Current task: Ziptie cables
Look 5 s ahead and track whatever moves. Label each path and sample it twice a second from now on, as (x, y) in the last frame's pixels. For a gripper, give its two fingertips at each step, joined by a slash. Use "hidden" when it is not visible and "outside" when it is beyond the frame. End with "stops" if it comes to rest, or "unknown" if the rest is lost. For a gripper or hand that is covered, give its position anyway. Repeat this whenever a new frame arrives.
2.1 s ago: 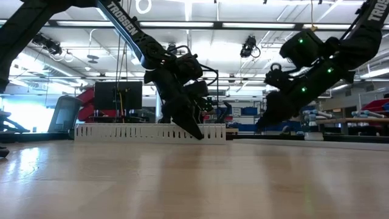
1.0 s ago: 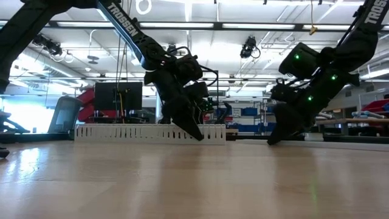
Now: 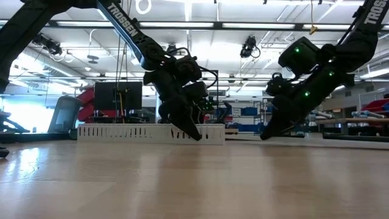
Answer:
white slotted cable duct: (151, 134) (148, 134) (145, 134) (142, 134) stops
robot's left gripper: (199, 148)/(194, 149) (198, 148)/(193, 149) (194, 148)/(189, 148) (191, 143)/(185, 142) (196, 140)/(194, 139) (203, 138)/(199, 140) (213, 133)/(210, 133) (214, 137)/(212, 137) (213, 137)/(212, 138) (211, 139)/(209, 140) (210, 139)/(208, 141)
robot's right gripper: (261, 137)/(265, 137) (254, 129)/(258, 131) (247, 119)/(250, 122) (244, 113)/(247, 117) (243, 111)/(246, 115) (243, 112)/(246, 116) (243, 111)/(246, 116) (243, 111)/(246, 116) (246, 117)/(249, 120) (248, 120)/(251, 121) (223, 117)/(228, 116)

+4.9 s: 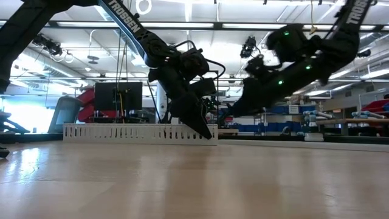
long white duct cover: (305, 145) (305, 145) (305, 145) (305, 145) (305, 145) (305, 145) (305, 145) (305, 143) (302, 135) (300, 130) (299, 130)
robot's right gripper: (227, 113)/(233, 114) (240, 130)/(245, 128) (251, 140)/(256, 137) (252, 143)/(258, 141) (247, 138)/(254, 137) (255, 147)/(263, 144) (257, 147)/(262, 145) (255, 145)/(260, 143) (249, 125)/(254, 125) (253, 125)/(254, 125) (253, 124)/(253, 124)

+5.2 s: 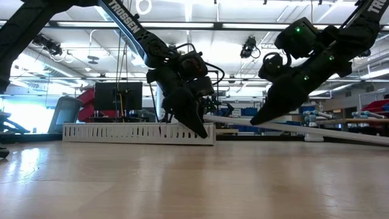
robot's left gripper: (208, 142)/(203, 141) (208, 142)/(203, 141) (208, 142)/(204, 140) (208, 142)/(204, 141) (208, 144)/(204, 146) (212, 130)/(208, 130) (205, 131)/(201, 132) stops
robot's right gripper: (251, 122)/(251, 123) (257, 128)/(256, 128) (258, 127)/(255, 128) (251, 120)/(249, 121) (249, 117)/(247, 119) (244, 111)/(243, 113) (239, 105)/(239, 107) (240, 105)/(240, 108) (240, 108)/(240, 109) (234, 121)/(234, 121) (229, 117)/(229, 117)

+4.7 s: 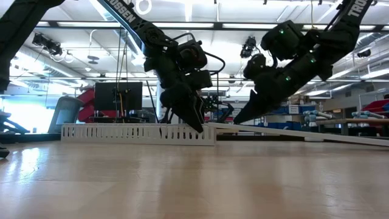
white slotted cable duct: (139, 134) (138, 134) (138, 134) (137, 134) (137, 134) (137, 134) (145, 134) stops
robot's left gripper: (204, 132)/(201, 132) (204, 131)/(201, 132) (204, 132)/(200, 132) (203, 132)/(199, 132) (205, 131)/(203, 132) (203, 132)/(200, 133) (202, 132)/(194, 136) stops
robot's right gripper: (234, 121)/(234, 121) (221, 128)/(221, 128) (210, 114)/(210, 114) (219, 109)/(219, 109) (226, 110)/(227, 117) (232, 113)/(236, 122) (234, 111)/(238, 122) (230, 80)/(233, 93) (222, 99)/(226, 114) (251, 114)/(254, 131) (279, 120)/(280, 137)

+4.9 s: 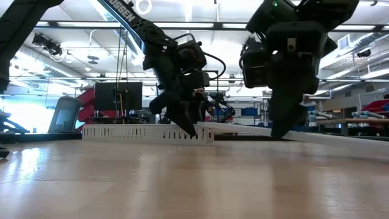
robot's left gripper: (201, 133)/(192, 137) (202, 134)/(192, 137) (202, 134)/(192, 137) (202, 134)/(192, 137) (202, 134)/(192, 137) (202, 134)/(192, 137) (203, 134)/(193, 137) (205, 133)/(195, 137) (205, 133)/(193, 139) (208, 121)/(198, 125) (188, 118)/(176, 114)
robot's right gripper: (273, 120)/(274, 136) (292, 127)/(290, 142) (290, 98)/(288, 112) (300, 118)/(301, 125) (291, 122)/(294, 126) (272, 133)/(275, 133) (268, 127)/(271, 126) (264, 112)/(266, 114) (261, 99)/(264, 102) (259, 98)/(262, 100) (258, 97)/(262, 100)

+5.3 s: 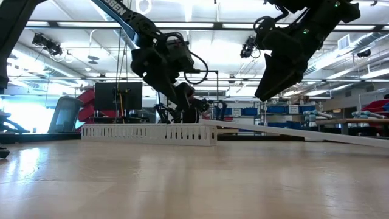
robot's left gripper: (187, 109)/(173, 98) (175, 108)/(169, 101) (180, 93)/(171, 79) (180, 95)/(190, 93) (163, 78)/(169, 79) (165, 81)/(170, 79) (167, 76)/(173, 70) (170, 78)/(171, 74) (179, 100)/(173, 99) (186, 117)/(177, 114) (188, 123)/(179, 123)
robot's right gripper: (256, 96)/(260, 99) (252, 92)/(258, 91) (257, 104)/(264, 102) (252, 101)/(259, 100) (250, 100)/(257, 98) (242, 93)/(249, 94) (241, 92)/(247, 93) (239, 93)/(245, 93) (234, 89)/(240, 91) stops

